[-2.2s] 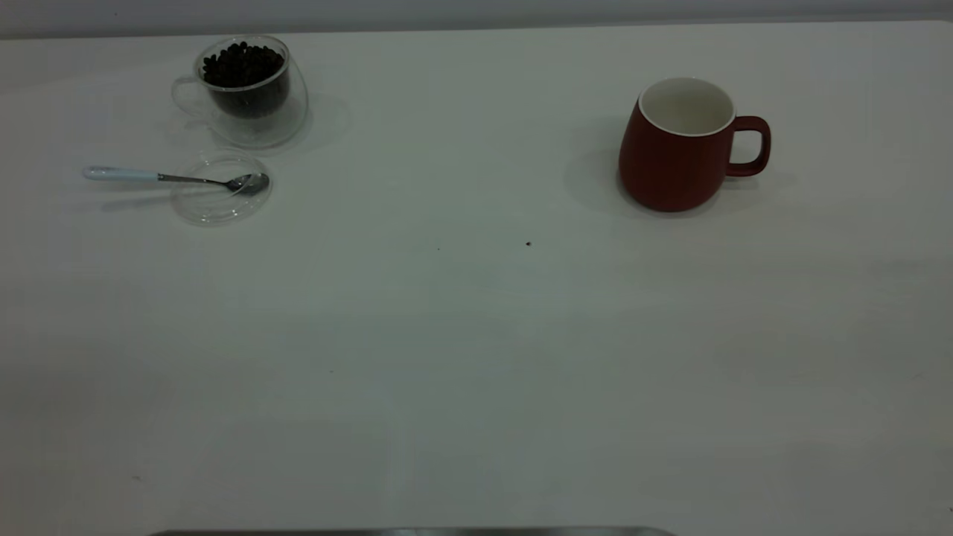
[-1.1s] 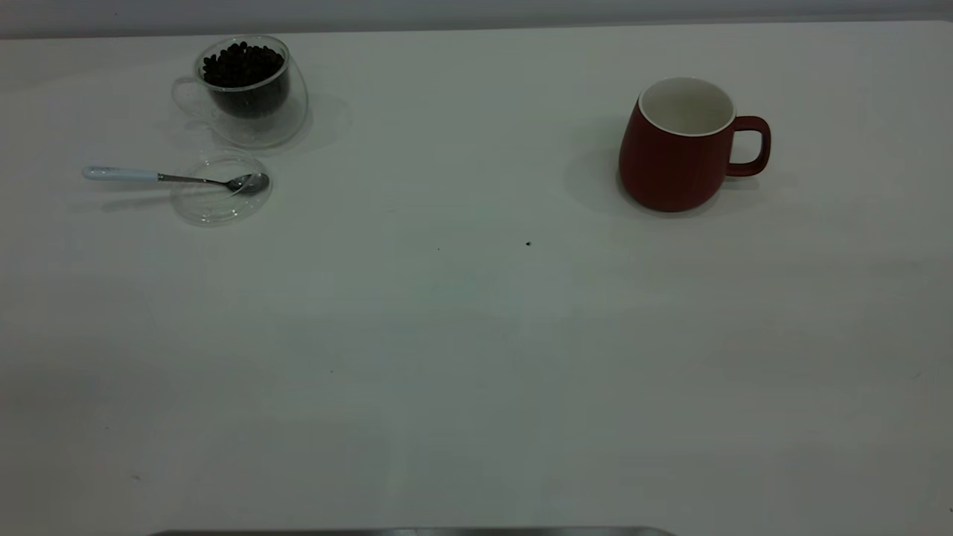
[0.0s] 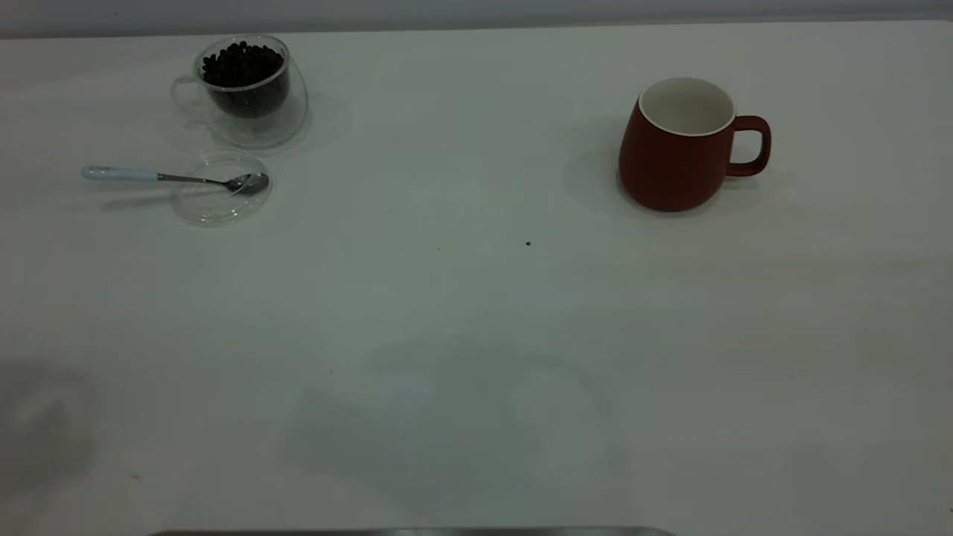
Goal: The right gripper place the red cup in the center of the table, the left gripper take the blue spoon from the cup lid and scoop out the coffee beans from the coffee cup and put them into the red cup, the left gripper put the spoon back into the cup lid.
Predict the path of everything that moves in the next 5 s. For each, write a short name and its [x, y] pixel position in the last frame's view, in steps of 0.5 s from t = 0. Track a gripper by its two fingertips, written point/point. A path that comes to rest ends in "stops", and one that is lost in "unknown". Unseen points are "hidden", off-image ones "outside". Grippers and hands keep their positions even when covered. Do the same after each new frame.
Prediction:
robot's right gripper: outside outside outside outside outside outside outside outside [869, 116]/[897, 76] [810, 140]/[828, 102] [762, 148]/[773, 107]

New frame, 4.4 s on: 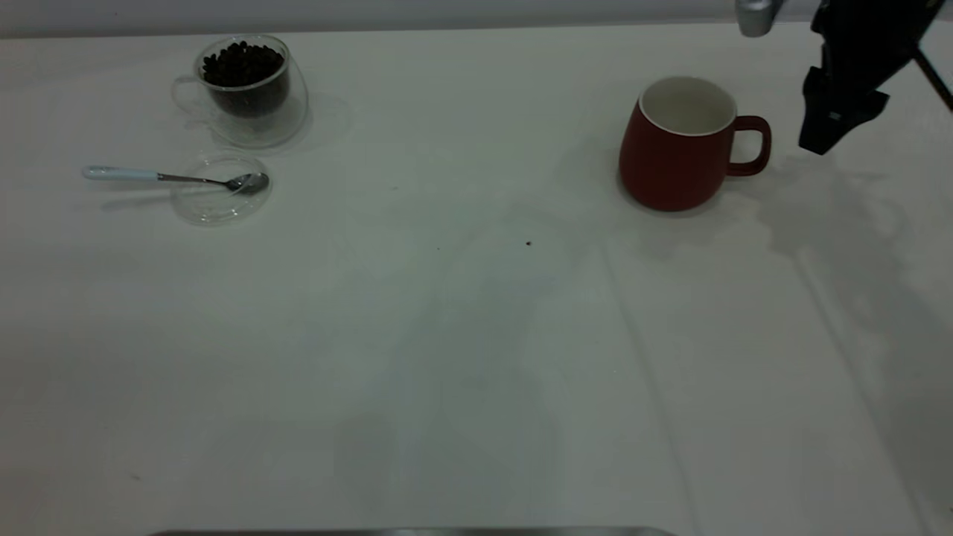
red cup: [686, 144] [681, 144] [675, 143] [663, 143] [640, 144] [614, 144] [580, 153] [551, 163] [523, 173] stops
robot's right gripper: [816, 141]/[837, 103] [773, 151]/[784, 111] [742, 147]/[752, 105] [719, 150]/[727, 107] [693, 154]/[699, 110] [665, 150]/[671, 104] [628, 161]/[630, 114] [603, 170]/[605, 123] [573, 182]/[575, 133] [688, 43]/outside outside

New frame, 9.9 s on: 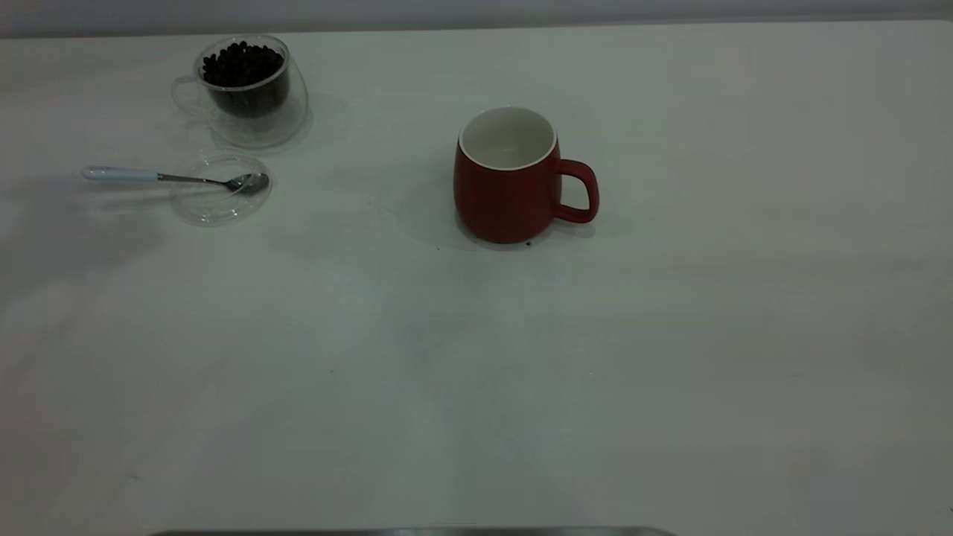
blue-handled spoon: [176, 179] [176, 179] [176, 179] [176, 179] [176, 179] [177, 175] [182, 170] [180, 168] [156, 164] [132, 129] [104, 54]
robot's left gripper: outside outside [11, 168]/[36, 130] [55, 204]/[76, 169] [93, 195]/[104, 156] [102, 186]/[108, 158] [106, 176]/[109, 165] [108, 172]/[110, 163] [77, 165]/[79, 156] [53, 132]/[54, 122] [5, 47]/[7, 36]

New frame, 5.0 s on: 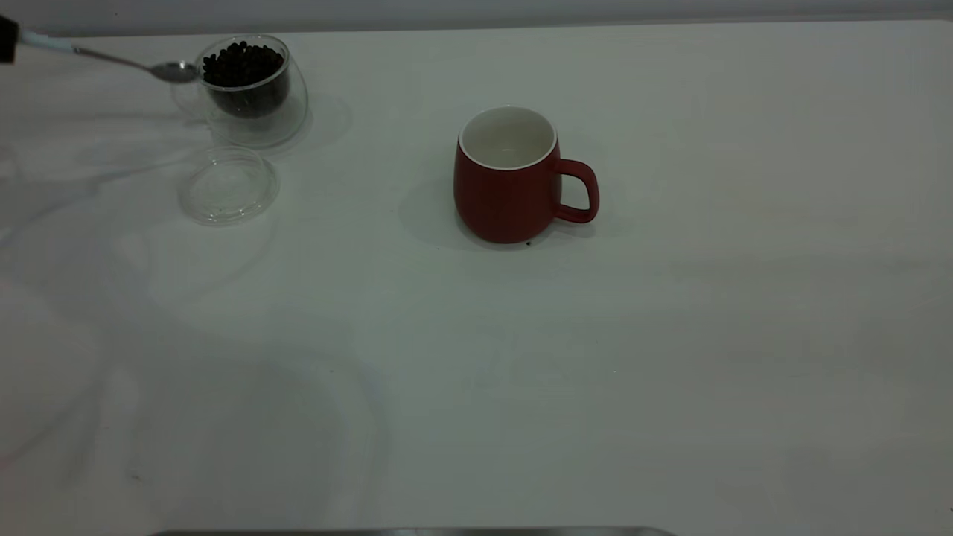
blue-handled spoon: [97, 55] [180, 46] [176, 32] [173, 18] [176, 25] [182, 42] [180, 54] [148, 45] [131, 37] [132, 18] [135, 7]
glass cup of coffee beans: [246, 91] [246, 91] [246, 91] [246, 91] [245, 91] [245, 91] [239, 91] [227, 91] stops
robot's left gripper: [8, 54]/[9, 42] [94, 32]/[96, 21] outside outside [109, 20]/[114, 16] [120, 40]/[124, 34] [109, 42]/[114, 33] [70, 35]/[74, 24] [50, 33]/[53, 21] [48, 13]/[50, 1] [49, 4]/outside

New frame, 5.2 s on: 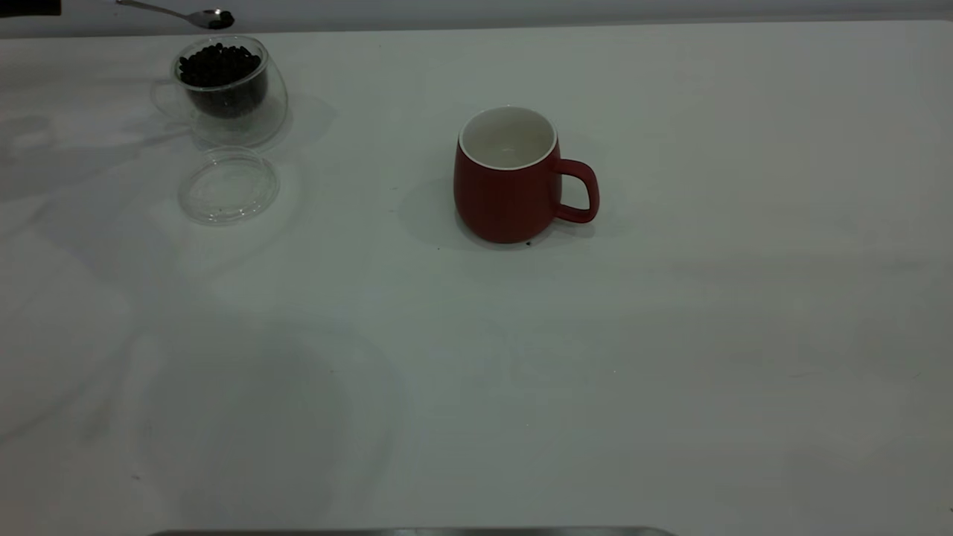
blue-handled spoon: [136, 4] [212, 4] [272, 6] [311, 0] [375, 5] [408, 22] [427, 45] [433, 55] [439, 65] [439, 65] [349, 47]
robot's left gripper: [52, 2]/outside outside outside outside outside outside [346, 18]/[352, 7] [358, 34]/[364, 25] [359, 35]/[363, 30] [360, 35]/[363, 30] [272, 14]/[276, 4]

